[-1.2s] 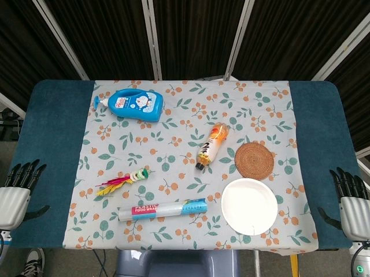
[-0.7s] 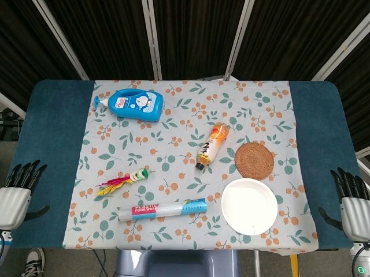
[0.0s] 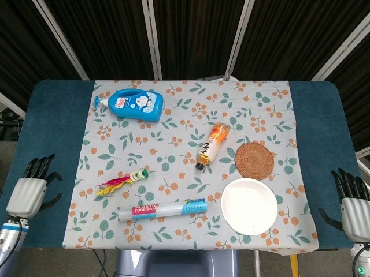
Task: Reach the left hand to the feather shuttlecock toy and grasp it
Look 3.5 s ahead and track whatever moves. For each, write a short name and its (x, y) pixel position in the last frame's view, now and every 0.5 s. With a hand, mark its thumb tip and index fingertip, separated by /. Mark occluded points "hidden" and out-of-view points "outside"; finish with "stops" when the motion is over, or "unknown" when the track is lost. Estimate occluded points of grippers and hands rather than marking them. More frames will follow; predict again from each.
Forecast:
feather shuttlecock toy: (124, 181) (124, 181) (124, 181) (124, 181) (124, 181) (126, 179) (120, 169) (114, 167)
left robot hand: (61, 194)/(62, 179) (81, 188)/(82, 179) (90, 187)/(91, 181) (97, 187)/(98, 184) (98, 185)/(99, 183) (101, 180)/(102, 178) (109, 163)/(110, 161) (112, 156)/(113, 154)

